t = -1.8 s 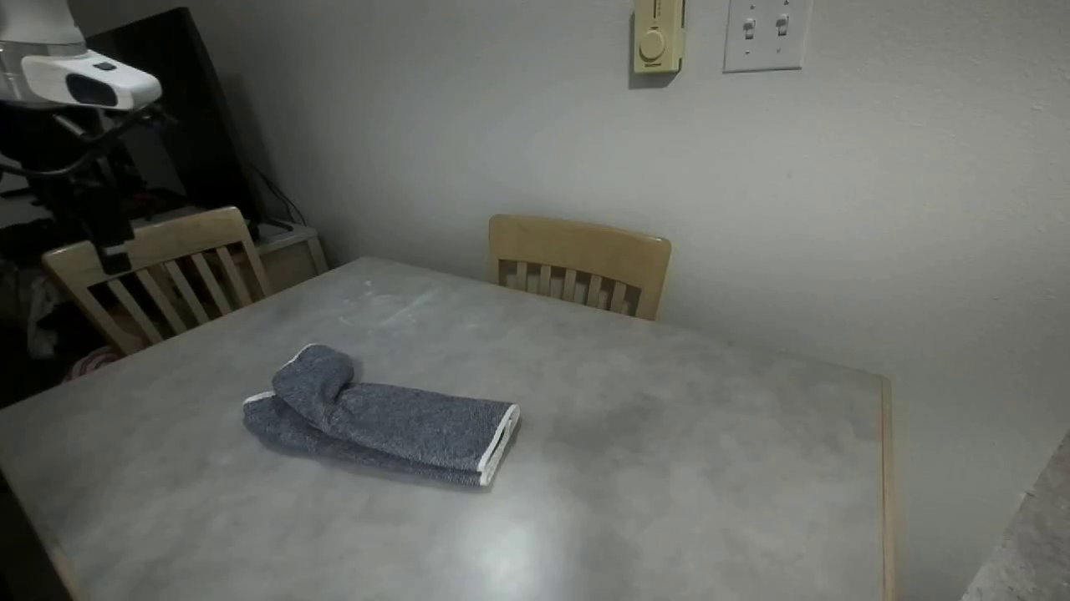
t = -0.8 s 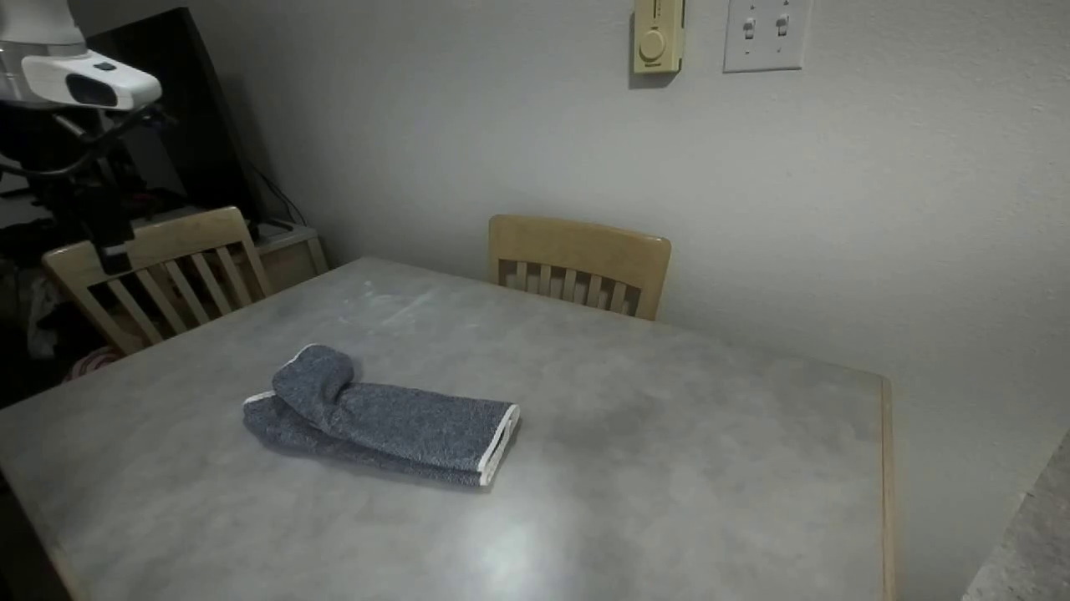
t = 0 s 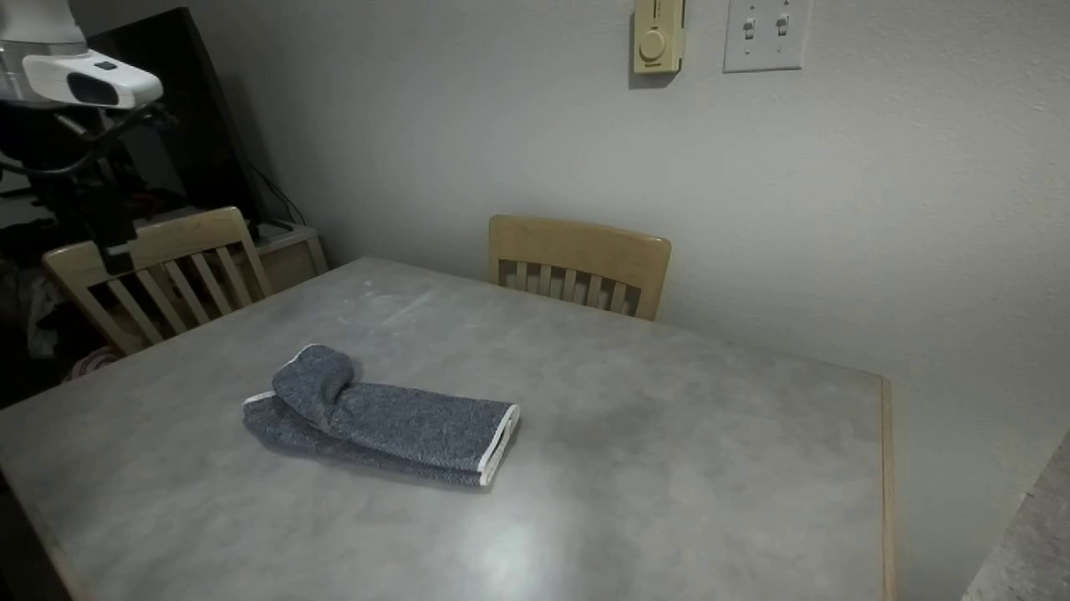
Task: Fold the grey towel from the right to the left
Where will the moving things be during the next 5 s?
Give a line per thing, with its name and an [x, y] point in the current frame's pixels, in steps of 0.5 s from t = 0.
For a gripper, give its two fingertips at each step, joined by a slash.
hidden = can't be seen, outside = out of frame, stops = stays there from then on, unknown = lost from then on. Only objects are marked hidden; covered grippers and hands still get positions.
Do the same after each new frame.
gripper: [124, 266]/[84, 239] [172, 258]/[134, 237] [248, 294]/[214, 267] [260, 305]/[225, 276] [323, 318]/[297, 294] [360, 368]/[338, 336] [361, 366]/[339, 335] [366, 369]/[340, 337] [386, 385]/[340, 353] [421, 399]/[368, 372] [456, 422]/[391, 394]

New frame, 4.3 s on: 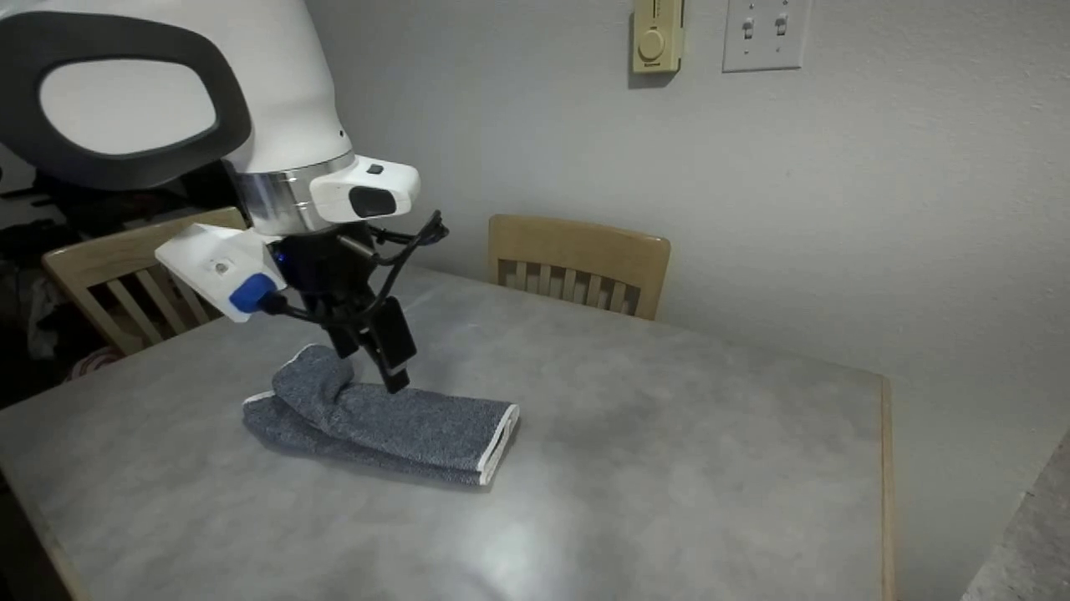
gripper: [398, 384]/[350, 355] [448, 421]/[384, 394] [456, 421]/[391, 393] [456, 419]/[391, 392] [456, 419]/[391, 392] [456, 419]/[391, 392] [456, 419]/[391, 392] [463, 421]/[398, 393] [495, 445]/[423, 413] [496, 445]/[424, 413] [492, 464]/[424, 432]

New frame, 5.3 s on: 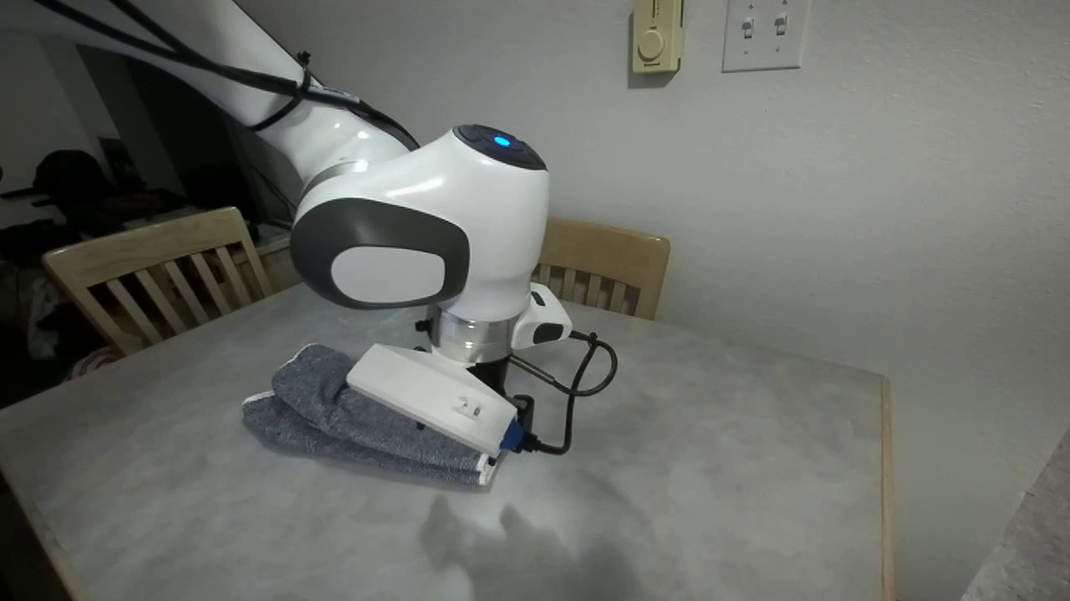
grey towel: [378, 422] [378, 422] [378, 422] [378, 422] [390, 416] [402, 408] [461, 397] [527, 386] [529, 378] [504, 372] [483, 376]
gripper: [492, 461]/[426, 430] [507, 458]/[444, 429] [502, 466]/[442, 434] [500, 465]/[458, 442] [481, 458]/[473, 453] [501, 436]/[496, 433] [573, 391]/[567, 388] [631, 363]/[626, 359] [600, 314]/[595, 311] [500, 308]/[497, 305] [462, 342]/[458, 339]

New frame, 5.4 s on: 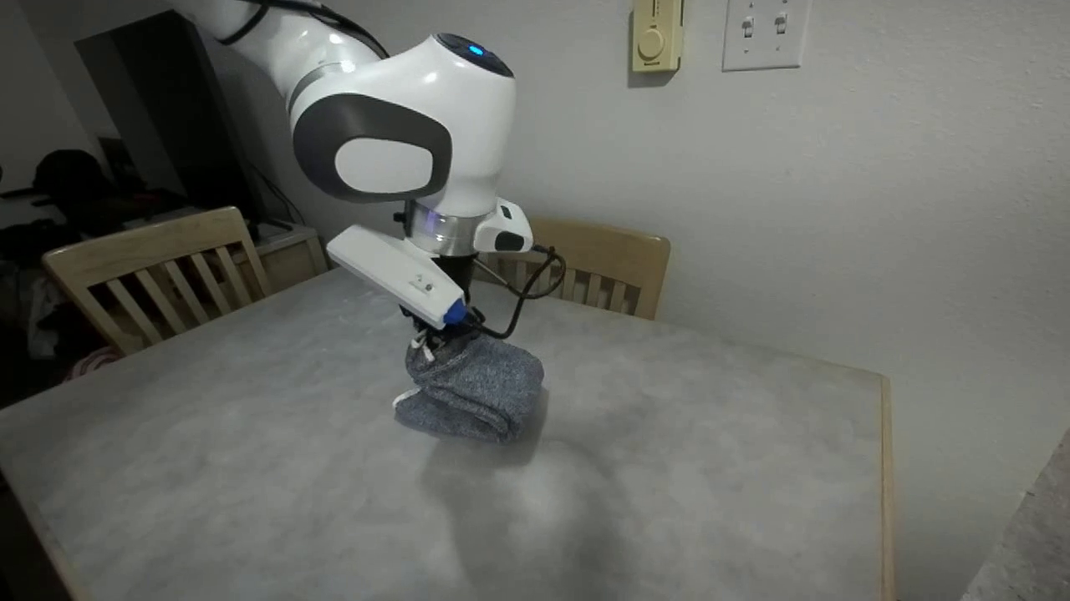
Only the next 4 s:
gripper: [431, 352]/[427, 348] [406, 386]/[401, 382] [414, 393]/[410, 390] [420, 384]/[411, 379] [426, 380]/[395, 368] [435, 364]/[387, 349] [437, 327]/[390, 317] [436, 305]/[390, 295] [434, 301]/[389, 289]

